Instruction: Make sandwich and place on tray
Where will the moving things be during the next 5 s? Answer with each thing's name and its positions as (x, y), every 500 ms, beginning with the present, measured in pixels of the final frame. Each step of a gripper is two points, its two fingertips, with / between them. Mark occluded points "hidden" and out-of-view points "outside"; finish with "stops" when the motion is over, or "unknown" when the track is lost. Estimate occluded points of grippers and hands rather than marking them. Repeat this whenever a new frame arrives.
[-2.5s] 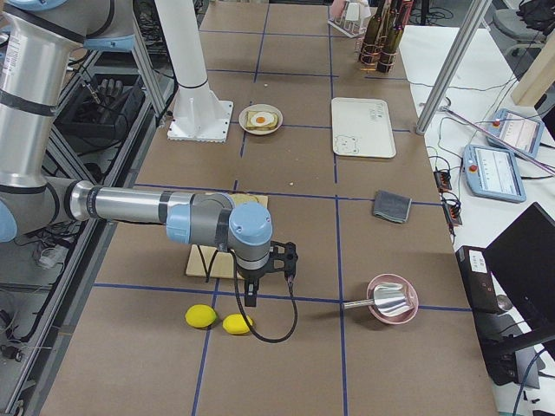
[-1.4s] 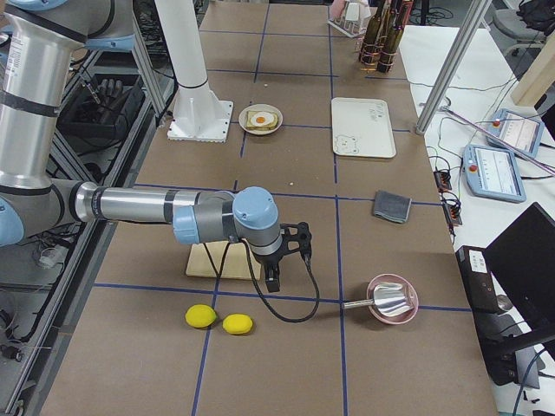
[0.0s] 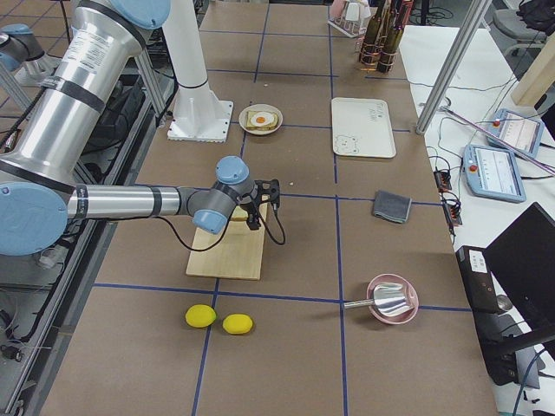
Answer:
plain bread slice: (239, 210) (239, 210) (239, 210) (239, 210) (239, 210) (239, 203) (245, 173) (261, 132) (267, 112) stops
robot's right gripper: (259, 203)/(258, 226) (250, 207)/(250, 226) (245, 207)/(246, 223) (243, 208)/(243, 222) (242, 211)/(242, 220) (242, 212)/(243, 213) (243, 182)/(243, 183) (258, 139)/(258, 140) (266, 107)/(266, 108) (265, 112)/(265, 113) (267, 112)/(268, 119)

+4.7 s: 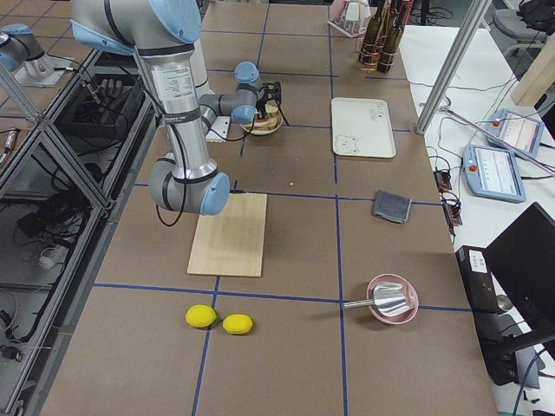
plain bread slice: (265, 111) (264, 112) (264, 114) (264, 114) (264, 114) (264, 114) (264, 114) (261, 114) (257, 114) (254, 114) (273, 111)
white plate with egg toast: (261, 120) (261, 120) (261, 120) (261, 120) (261, 120) (261, 120) (261, 120) (260, 120) (258, 120) (257, 120) (276, 116)
robot's left gripper: outside outside outside outside (321, 8)/(311, 11) (298, 48)/(293, 51) (277, 83)/(276, 85) (270, 101)/(269, 104) (260, 106)/(259, 108) (259, 108)/(259, 108) (268, 104)/(268, 104)
robot's right gripper: (265, 114)/(265, 115) (273, 113)/(274, 126) (301, 133)/(302, 150) (308, 178)/(315, 198) (285, 231)/(291, 257) (267, 253)/(268, 283) (265, 255)/(266, 285) (265, 256)/(265, 287) (265, 258)/(265, 289) stops

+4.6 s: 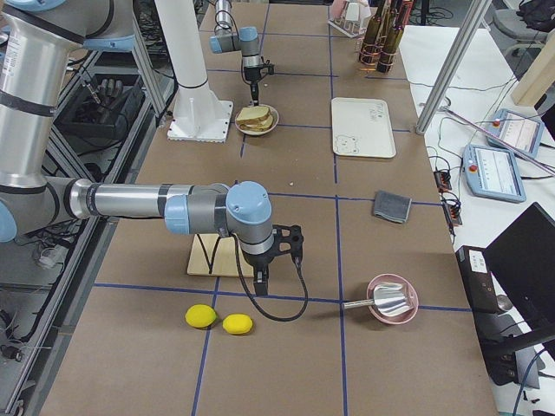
plain bread slice: (253, 114) (277, 111) (300, 107) (331, 111) (356, 118) stops
white plate with egg toast: (257, 120) (280, 116) (303, 112) (334, 115) (358, 123) stops
robot's left gripper: (259, 108)/(259, 108) (271, 103)/(271, 103) (306, 95)/(306, 96) (347, 100)/(348, 101) (357, 108)/(357, 108) (360, 90)/(359, 96) (341, 55)/(336, 63) (323, 23)/(316, 30) outside/(306, 5) outside outside

